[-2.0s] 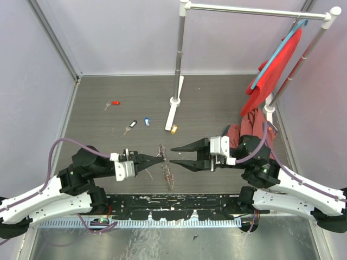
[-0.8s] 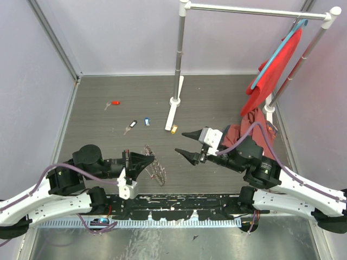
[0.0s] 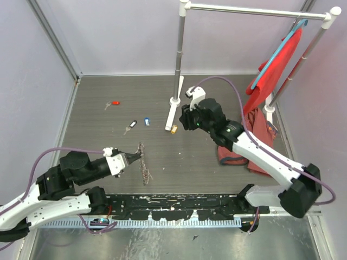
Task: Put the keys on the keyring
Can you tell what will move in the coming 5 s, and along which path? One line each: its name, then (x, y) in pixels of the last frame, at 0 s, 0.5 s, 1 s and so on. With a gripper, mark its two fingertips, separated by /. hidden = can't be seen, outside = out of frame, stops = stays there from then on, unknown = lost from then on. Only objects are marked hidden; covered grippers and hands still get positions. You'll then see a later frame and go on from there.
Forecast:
large metal keyring: (144, 164) (147, 163) (150, 164) (151, 164) (150, 164) (150, 163) (150, 163) (150, 162) (156, 163) (165, 161) (181, 152)
key with yellow tag: (175, 128) (175, 128) (175, 128) (175, 128) (175, 128) (175, 128) (176, 127) (184, 126) (195, 133) (205, 140) (214, 145)
key with red tag: (147, 174) (150, 170) (154, 173) (155, 172) (155, 171) (155, 171) (155, 171) (153, 171) (157, 174) (163, 175) (177, 166)
robot's left gripper: (141, 155)/(141, 155) (146, 157)/(146, 157) (147, 156)/(147, 156) (148, 156)/(148, 156) (147, 156)/(147, 156) (147, 156)/(147, 156) (147, 155)/(147, 155) (147, 153)/(147, 153) (157, 148)/(157, 148) (163, 149)/(163, 149) (181, 140)/(181, 140)
robot's right gripper: (181, 119)/(187, 116) (181, 123)/(186, 122) (178, 123)/(183, 123) (176, 123)/(180, 124) (175, 124)/(178, 124) (175, 125)/(176, 125) (177, 122)/(177, 122) (186, 119)/(186, 119) (199, 126)/(199, 126) (209, 134)/(209, 134) (220, 138)/(220, 138)

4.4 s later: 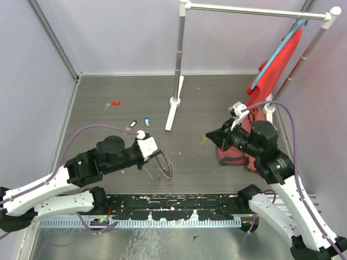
large metal keyring: (162, 163) (178, 154) (183, 143) (184, 141) (189, 145) (191, 146) (191, 152) (186, 147) (189, 147) stops
key with yellow tag: (203, 139) (213, 144) (212, 143) (207, 141) (203, 141) (202, 143) (198, 144) stops
key with red tag: (160, 177) (174, 168) (181, 157) (185, 153) (189, 155) (192, 155) (192, 166) (180, 158) (185, 156) (180, 157) (182, 157)
robot's left gripper: (161, 151)/(161, 151) (178, 143)/(178, 143) (184, 132)/(184, 132) (180, 129)/(180, 129) (186, 133)/(186, 133) (187, 137)/(187, 137) (188, 138)/(188, 138) stops
robot's right gripper: (207, 134)/(207, 134) (219, 138)/(219, 138) (215, 139)/(215, 139) (205, 135)/(205, 135) (203, 135)/(203, 135) (203, 138)/(203, 138) (201, 139)/(201, 139) (199, 138)/(199, 138) (198, 137)/(198, 137) (197, 136)/(197, 136) (195, 137)/(195, 137)

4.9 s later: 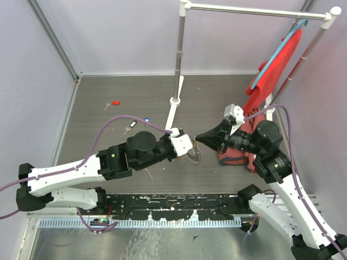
large metal keyring: (190, 148) (191, 148) (192, 149) (193, 148) (186, 147) (191, 161) (184, 158) (187, 161) (191, 166) (190, 161) (191, 161)
key with yellow tag: (196, 143) (195, 142) (195, 141) (195, 142) (192, 143) (195, 153) (191, 157) (194, 159) (196, 160) stops
key with red tag: (180, 157) (188, 157) (192, 161) (191, 159) (183, 154) (191, 176) (180, 164) (183, 170) (189, 180) (184, 170) (185, 169)
robot's left gripper: (190, 139)/(190, 139) (190, 139)/(190, 139) (190, 139)/(190, 139) (190, 139)/(190, 139) (187, 139)/(187, 139) (189, 148)/(189, 148) (186, 152)/(186, 152) (189, 155)/(189, 155) (190, 155)/(190, 155) stops
robot's right gripper: (196, 137)/(196, 137) (195, 136)/(195, 136) (196, 135)/(196, 135) (196, 136)/(196, 135) (200, 138)/(203, 131) (202, 140)/(204, 129) (198, 151)/(197, 142) (196, 151)/(195, 142) (195, 153)/(193, 144) (195, 153)/(194, 147) (195, 153)/(193, 148)

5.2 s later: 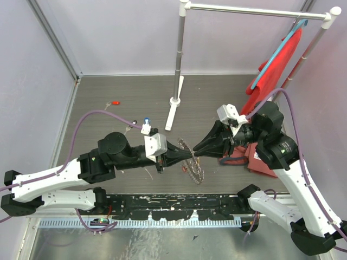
large metal keyring: (191, 161) (191, 161) (194, 152) (186, 163) (185, 167) (182, 169) (180, 169) (182, 166) (176, 164) (172, 163) (175, 161)
key with yellow tag: (197, 160) (197, 155) (197, 147) (192, 160) (189, 165) (185, 167) (186, 166) (184, 164) (181, 161) (179, 159) (178, 158)
key with red tag: (185, 168) (188, 175) (197, 165) (191, 169) (191, 174) (181, 179) (174, 181) (184, 176) (171, 175) (167, 173) (175, 170)
robot's left gripper: (192, 155)/(192, 155) (189, 148)/(190, 153) (175, 141)/(177, 149) (173, 149)/(175, 155) (175, 152)/(177, 160) (179, 155)/(181, 161) (181, 160)/(181, 160) (179, 155)/(179, 155) (176, 155)/(176, 155) (174, 153)/(174, 153) (173, 151)/(173, 151)
robot's right gripper: (194, 153)/(193, 149) (193, 149)/(193, 148) (195, 141)/(195, 140) (189, 154)/(189, 153) (184, 159)/(184, 159) (182, 161)/(182, 160) (182, 161)/(182, 160) (180, 156)/(180, 155) (180, 151)/(183, 142) (180, 149)/(185, 143) (176, 152)/(180, 149)

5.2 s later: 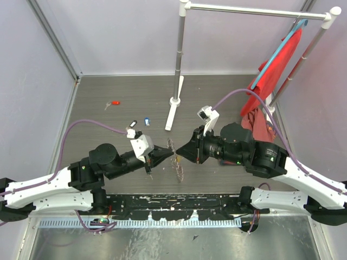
large metal keyring: (175, 160) (172, 164) (175, 163) (177, 163) (178, 165) (179, 168) (180, 171) (183, 174) (187, 174) stops
key with yellow tag: (178, 158) (179, 159) (179, 159) (180, 161) (182, 164) (183, 166) (184, 169) (188, 171) (191, 172) stops
key with red tag: (176, 170) (167, 173) (174, 175) (180, 174) (182, 178) (183, 183) (185, 189) (184, 189) (187, 188) stops
robot's left gripper: (173, 151)/(173, 151) (174, 151)/(174, 151) (175, 152)/(175, 152) (175, 152)/(175, 152) (176, 155)/(176, 155) (177, 157)/(177, 157) (175, 154)/(176, 155) (179, 155)/(181, 164) (181, 157)/(183, 168) (185, 161)/(186, 168) (188, 166)/(188, 166)
robot's right gripper: (177, 151)/(179, 150) (180, 152)/(180, 152) (181, 152)/(183, 150) (181, 156)/(185, 151) (183, 159)/(186, 149) (176, 161)/(177, 156) (179, 161)/(179, 161) (185, 161)/(185, 161) (188, 165)/(188, 165) stops

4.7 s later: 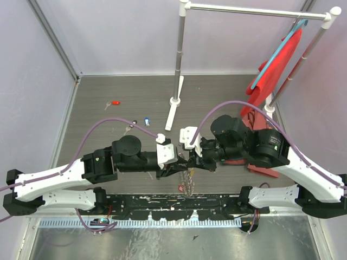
large metal keyring: (186, 173) (189, 173) (186, 169) (182, 167) (182, 169) (181, 168) (182, 167) (183, 167) (182, 169) (185, 168) (186, 167)
key with yellow tag: (192, 172) (193, 171) (191, 167) (187, 165) (187, 166) (187, 166) (187, 167) (187, 167) (186, 167) (190, 165) (192, 164)
key with red tag: (181, 187) (188, 184) (186, 182) (177, 180) (179, 180) (179, 181) (178, 180) (180, 179) (179, 179) (181, 177) (183, 177)
robot's left gripper: (187, 163)/(188, 168) (188, 166)/(188, 166) (185, 162)/(185, 162) (183, 158)/(183, 158) (182, 160)/(182, 160) (182, 159)/(182, 159) (182, 159)/(182, 159) (182, 159)/(182, 159) (181, 157)/(181, 165) (176, 148)/(179, 161) (181, 156)/(183, 167)
robot's right gripper: (188, 165)/(188, 165) (189, 165)/(189, 165) (194, 151)/(198, 143) (190, 157)/(192, 151) (187, 159)/(189, 149) (183, 160)/(183, 153) (182, 160)/(182, 154) (182, 158)/(182, 158) (182, 158)/(182, 158) (188, 157)/(188, 157) (190, 158)/(190, 158)

